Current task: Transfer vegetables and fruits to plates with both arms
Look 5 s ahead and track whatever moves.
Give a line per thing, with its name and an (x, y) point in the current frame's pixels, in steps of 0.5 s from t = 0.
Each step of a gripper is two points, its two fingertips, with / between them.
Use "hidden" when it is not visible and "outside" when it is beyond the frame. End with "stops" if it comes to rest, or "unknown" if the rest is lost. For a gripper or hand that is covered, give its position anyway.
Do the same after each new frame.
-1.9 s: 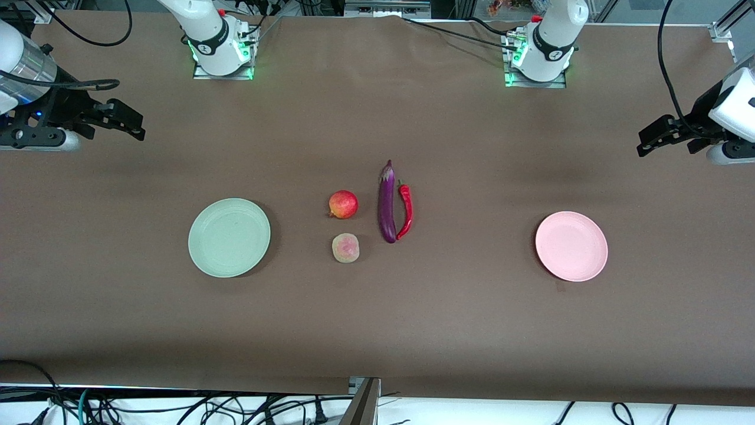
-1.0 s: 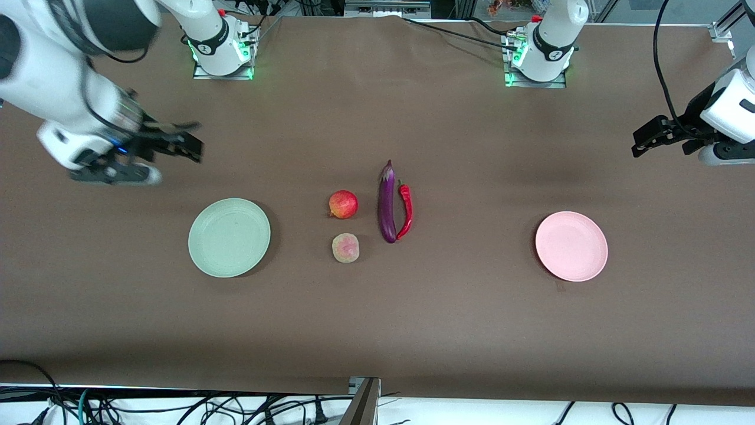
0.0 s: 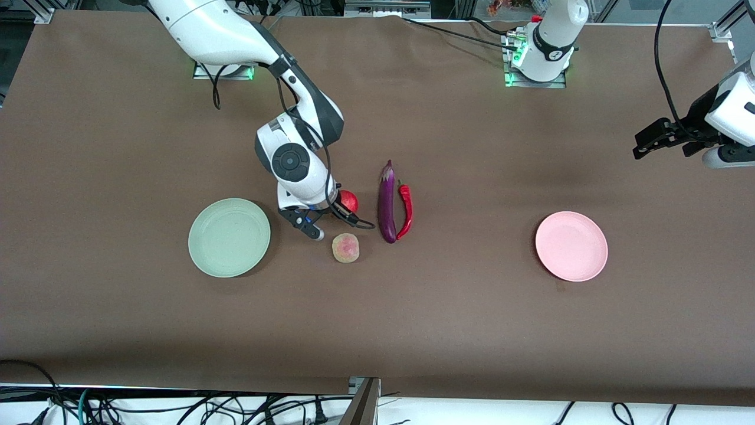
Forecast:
red pomegranate: (343, 204) (345, 204) (346, 204) (334, 203) (286, 216) (237, 228) (215, 234) (224, 236) stops
red chili pepper: (406, 210) (406, 210) (406, 210) (406, 210) (406, 210) (406, 210) (406, 210) (406, 210) (414, 211) (490, 226) (565, 241)
robot's left gripper: (635, 155)/(681, 152) (631, 158)/(677, 156) (629, 162)/(674, 160) (631, 164)/(675, 161) (603, 176)/(643, 175) (486, 198)/(522, 201) (407, 201)/(438, 204) (399, 205)/(421, 205) (416, 209)/(421, 209) (503, 230)/(509, 229) (581, 237)/(587, 235)
robot's right gripper: (327, 202)/(351, 220) (331, 201)/(354, 218) (333, 203)/(353, 218) (321, 202)/(342, 216) (235, 209)/(261, 219) (205, 233)/(231, 240) (196, 238)/(226, 248) (212, 235)/(244, 248) (293, 239)/(318, 260) (339, 237)/(356, 262) (341, 237)/(357, 261)

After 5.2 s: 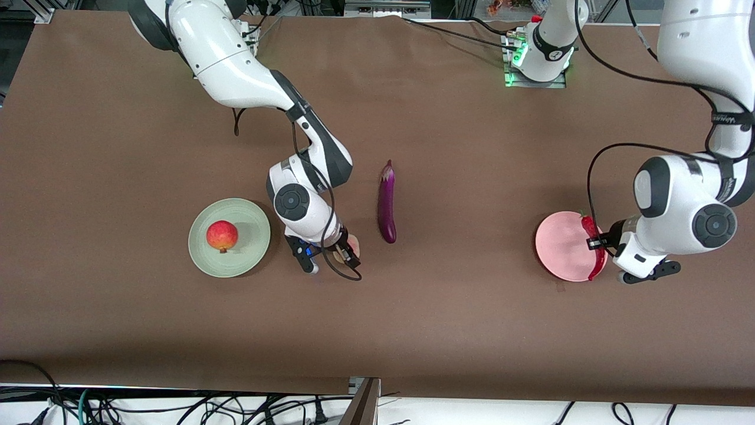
pale pink peach: (346, 248) (326, 246) (249, 244) stops
red chili pepper: (596, 247) (578, 250) (573, 247) (573, 247) (573, 247) (573, 247) (573, 247) hidden hidden (576, 247) (579, 247)
purple eggplant: (387, 203) (387, 203) (387, 203) (387, 203) (387, 203) (388, 203) (411, 209) (481, 221) (565, 232) stops
robot's left gripper: (590, 242)/(596, 241) (576, 248)/(585, 246) (582, 256)/(614, 250) (524, 225)/(560, 221) (419, 207)/(452, 204) (373, 203)/(398, 199) (392, 211)/(404, 208) (485, 223)/(497, 221) (557, 234)/(570, 233) (549, 234)/(572, 233) (584, 236)/(622, 233)
robot's right gripper: (341, 238)/(356, 260) (316, 239)/(333, 256) (240, 239)/(262, 252) (239, 234)/(261, 245) (207, 215)/(239, 231) (136, 161)/(178, 170) (94, 147)/(138, 150) (86, 145)/(131, 147) stops

